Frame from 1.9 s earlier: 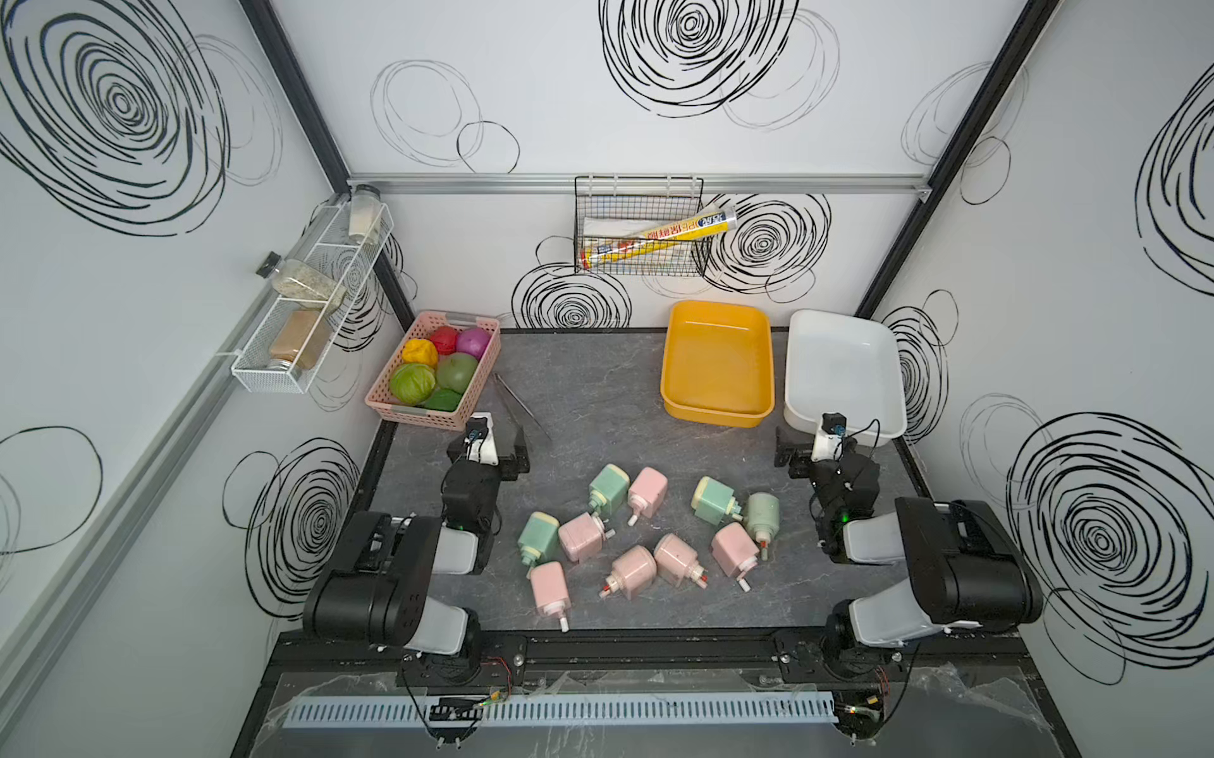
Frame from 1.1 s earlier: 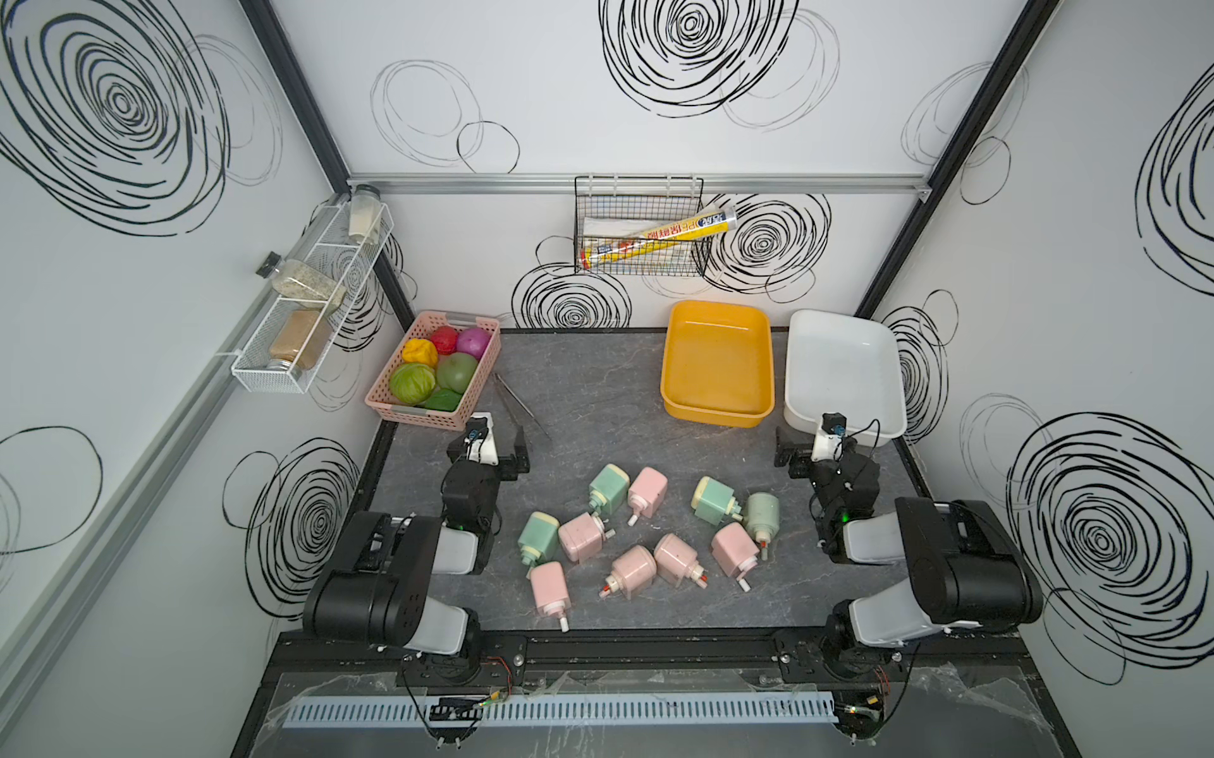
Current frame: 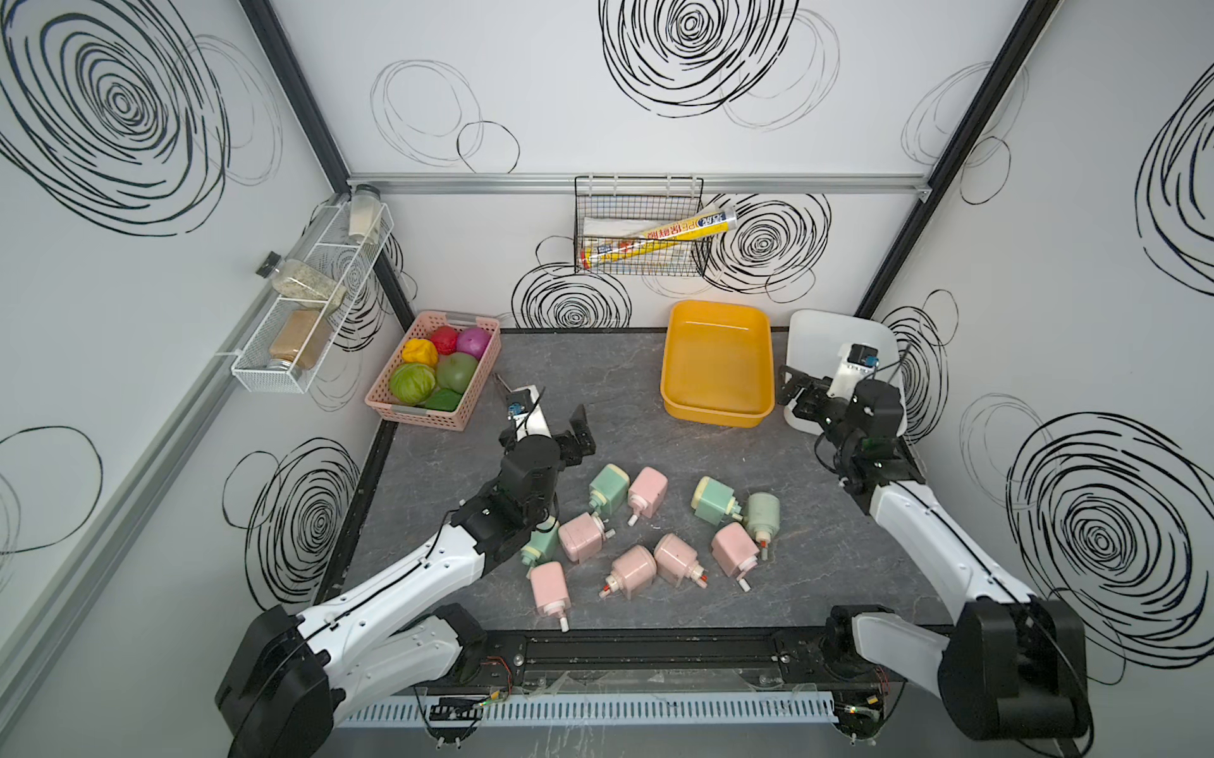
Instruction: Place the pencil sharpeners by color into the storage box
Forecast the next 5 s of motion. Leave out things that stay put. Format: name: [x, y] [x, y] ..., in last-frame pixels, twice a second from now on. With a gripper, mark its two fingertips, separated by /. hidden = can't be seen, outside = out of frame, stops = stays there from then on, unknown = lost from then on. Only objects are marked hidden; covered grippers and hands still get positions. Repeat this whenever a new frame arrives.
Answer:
yellow storage box: [717, 362] [717, 362] [717, 362] [714, 361] [690, 364] [658, 377] [626, 390] [622, 390] [605, 388] [582, 387] [581, 387]
left gripper: [518, 409]/[582, 406] [533, 426]/[592, 426] [537, 428]/[596, 430] [535, 428]/[592, 429] [533, 428]/[590, 428] [525, 412]/[576, 415] [516, 395]/[562, 403] [506, 365]/[551, 367] [509, 359]/[554, 361] [487, 368]/[529, 366] [495, 370]/[539, 371]
right gripper: [783, 368]/[835, 370] [746, 388]/[778, 385] [730, 404]/[757, 394] [726, 404]/[747, 394] [723, 404]/[736, 396] [708, 394]/[718, 386] [693, 385]/[699, 376] [690, 390]/[696, 378] [661, 388]/[669, 374] [637, 383]/[644, 369] [662, 384]/[669, 367]

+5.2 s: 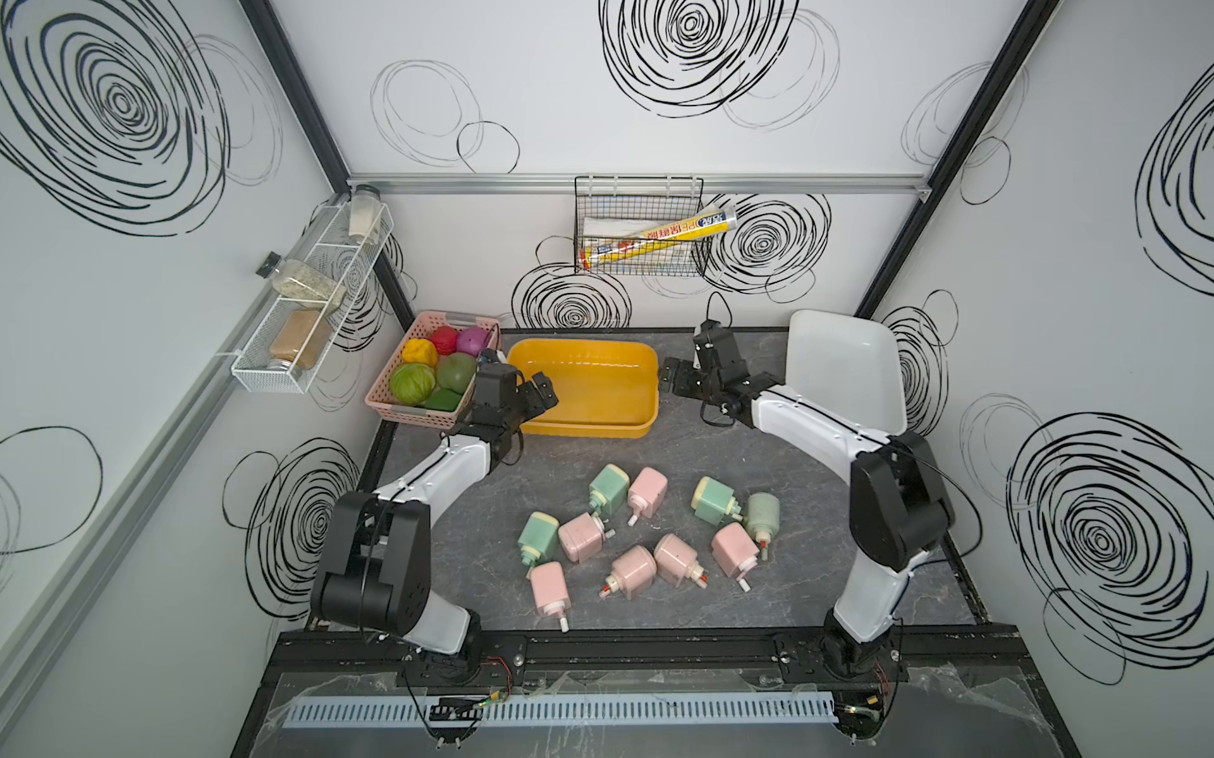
white storage box: [844, 373] [844, 373] [844, 373] [844, 373] [844, 373] [837, 373] [818, 372] [799, 371] [797, 370] [785, 354] [772, 371]
left gripper: [499, 371]/[544, 373] [524, 384]/[571, 394] [537, 389]/[582, 401] [551, 390]/[593, 401] [565, 383]/[606, 392] [562, 383]/[604, 392] [558, 383]/[601, 392] [554, 383]/[598, 392] [537, 377]/[582, 383] [489, 358]/[535, 358] [482, 345]/[525, 343]
right gripper: [673, 385]/[681, 366] [764, 391]/[782, 372] [804, 394]/[828, 374] [819, 398]/[848, 385] [819, 402]/[846, 393] [821, 406]/[840, 399] [824, 409]/[840, 401] [827, 411]/[840, 404] [837, 409]/[846, 400] [844, 385]/[852, 373] [842, 377]/[846, 366]

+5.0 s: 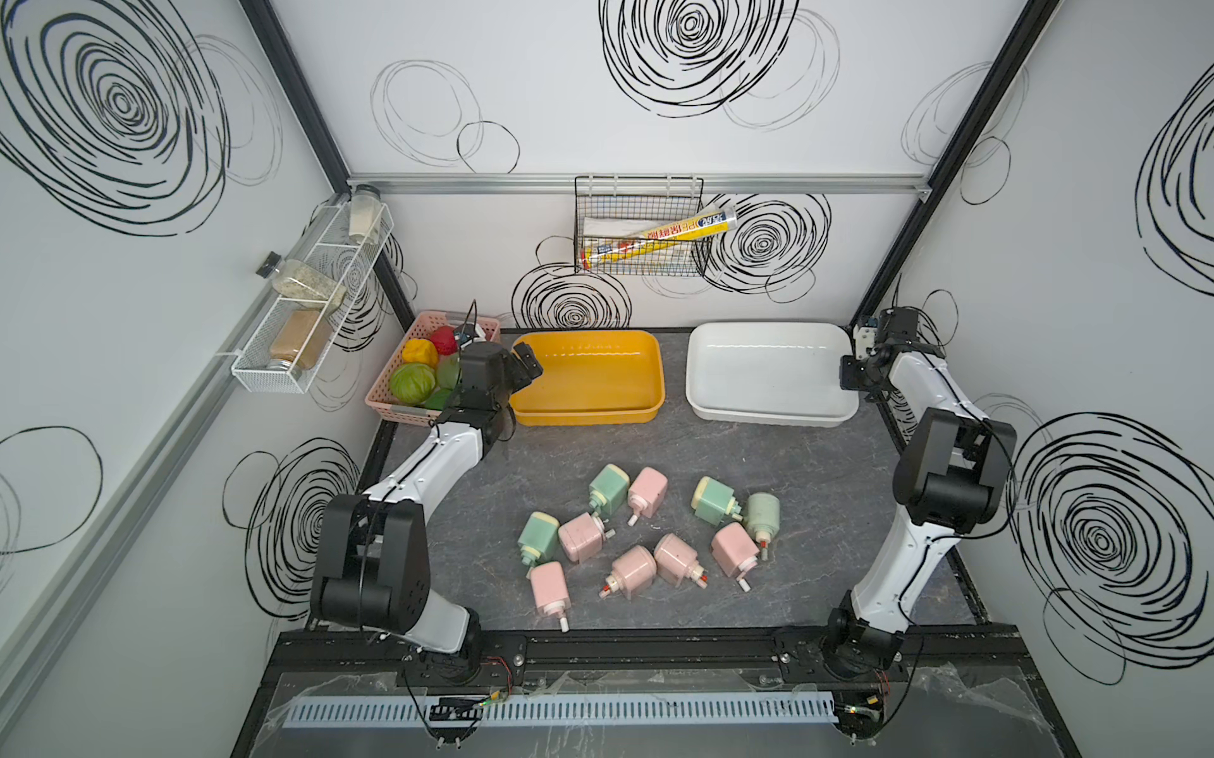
white storage box: [772, 371] [767, 377] [757, 376] [746, 371] [739, 371] stops
left gripper: [482, 345]/[525, 343] [483, 346]/[525, 344] [506, 349]/[547, 348] [535, 352]/[577, 353] [535, 353]/[577, 355] [535, 354]/[577, 356] [547, 364]/[591, 367] [578, 388]/[626, 394] [621, 439]/[658, 465] [639, 474]/[669, 507] [649, 502]/[676, 540]
right gripper: [842, 377]/[846, 366] [835, 377]/[838, 366] [825, 373]/[827, 362] [813, 367]/[815, 356] [804, 367]/[806, 355] [797, 373]/[799, 356] [780, 383]/[788, 363] [753, 397]/[772, 381] [735, 462]/[764, 447] [725, 502]/[756, 486] [716, 533]/[747, 515]

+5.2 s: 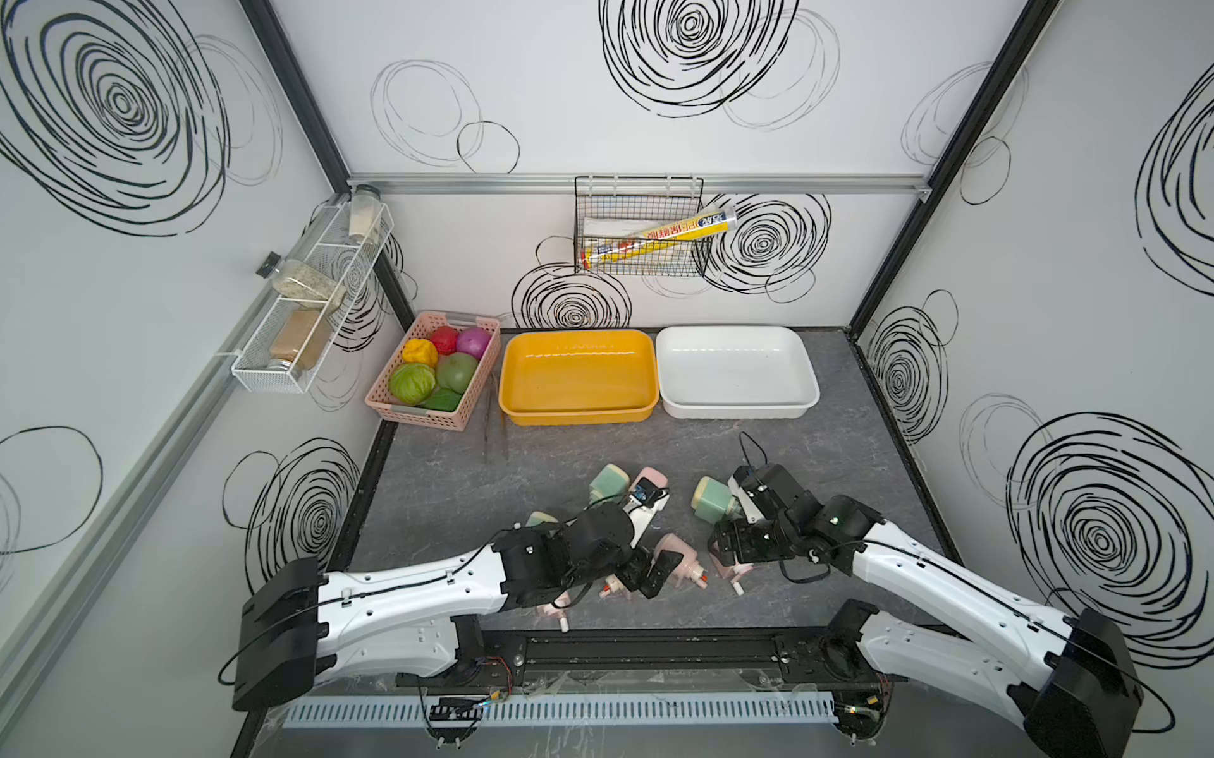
pink pencil sharpener: [732, 555] [730, 558] [730, 559] [730, 558] [729, 556] [731, 500] [730, 439] [738, 401] [757, 375] [776, 349] [778, 340]
left gripper: [654, 515]/[679, 555] [654, 515]/[679, 555] [654, 512]/[679, 552] [650, 505]/[677, 544] [640, 495]/[670, 533] [620, 474]/[660, 503] [618, 444]/[665, 462] [627, 414]/[673, 425] [637, 387]/[677, 394] [648, 363]/[682, 367] [656, 374]/[686, 382]
right gripper: [711, 548]/[744, 529] [712, 554]/[748, 541] [713, 557]/[750, 549] [713, 556]/[748, 551] [715, 554]/[747, 546] [720, 503]/[750, 492] [721, 445]/[749, 433] [727, 405]/[756, 396] [746, 377]/[774, 370] [762, 349]/[791, 346] [763, 338]/[793, 336]

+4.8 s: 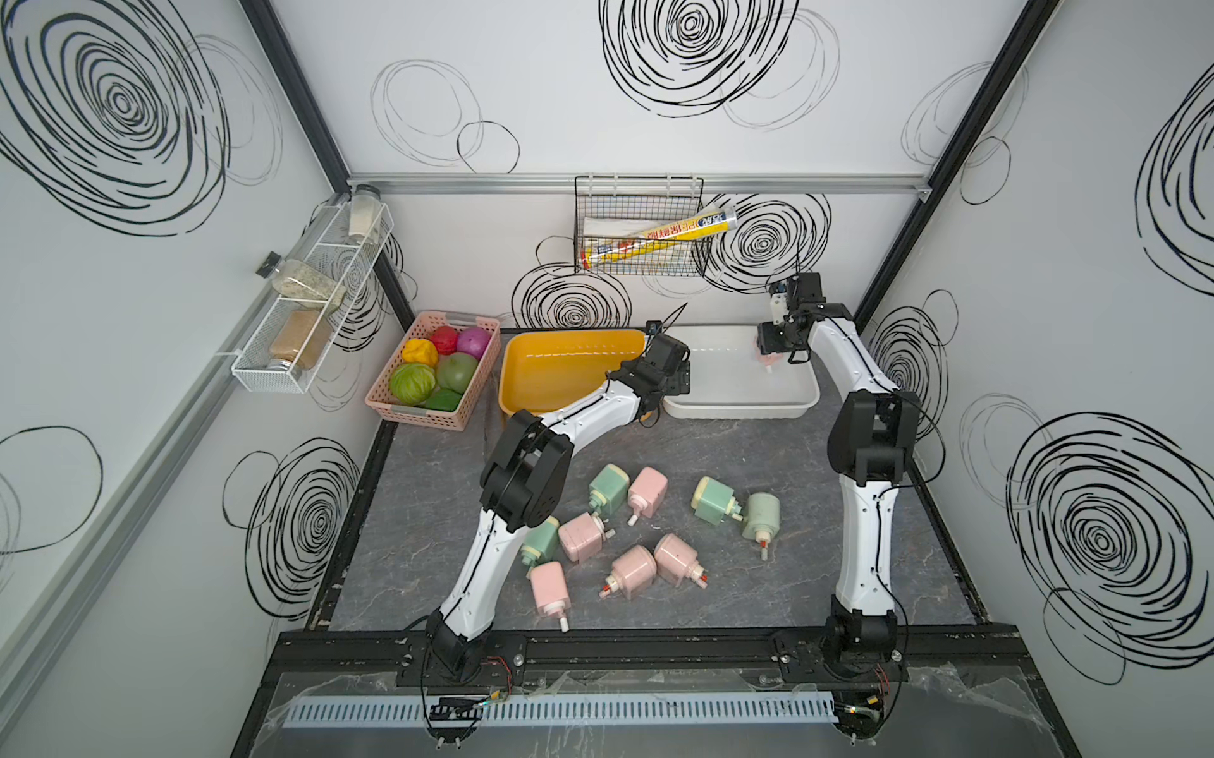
left gripper: [654, 368]/[687, 373] [654, 380]/[683, 389] [651, 392]/[677, 402] [651, 392]/[677, 402] [651, 392]/[677, 402] [651, 392]/[677, 402] [651, 392]/[677, 402] [651, 391]/[678, 400] [645, 398]/[677, 410] [630, 428]/[664, 444] [638, 458]/[677, 474]
right gripper: [761, 341]/[791, 337] [763, 341]/[793, 339] [763, 347]/[793, 345] [761, 351]/[791, 349] [762, 352]/[793, 351] [759, 352]/[797, 351] [760, 352]/[799, 351] [759, 351]/[799, 349] [758, 350]/[797, 346] [757, 359]/[792, 348] [757, 391]/[788, 378]

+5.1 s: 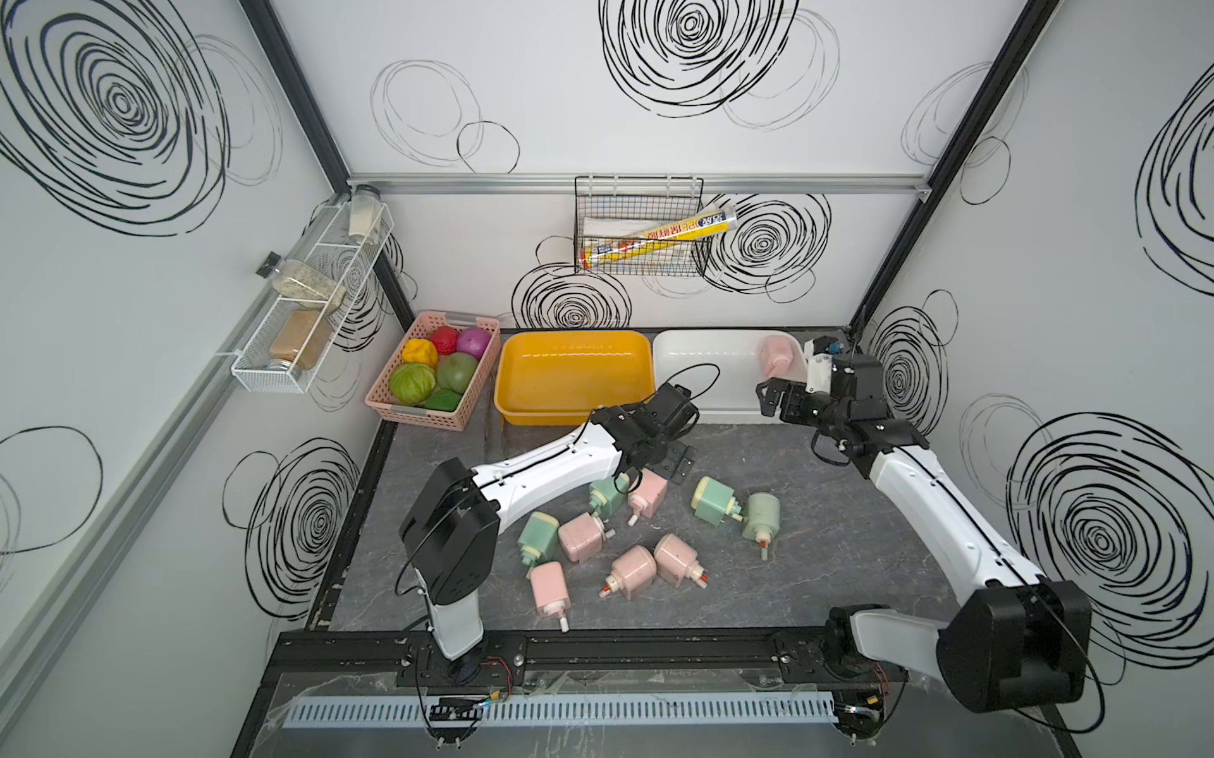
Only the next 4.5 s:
pink pencil sharpener: [679, 559] [679, 559] [679, 559] [679, 559] [680, 558] [681, 556] [681, 557] [681, 555] [685, 543] [708, 492]
left gripper: [639, 462]/[679, 478] [602, 475]/[645, 484] [582, 500]/[629, 509] [572, 528]/[621, 537] [566, 545]/[614, 555] [565, 548]/[613, 557] [565, 547]/[613, 556] [565, 544]/[614, 554] [563, 524]/[614, 530] [571, 488]/[624, 492]
right gripper: [757, 396]/[787, 383] [703, 486]/[737, 468] [682, 539]/[714, 520] [672, 557]/[702, 538] [667, 564]/[697, 545] [666, 563]/[697, 545] [664, 562]/[696, 546] [666, 561]/[694, 546] [671, 550]/[699, 534] [696, 499]/[724, 483]

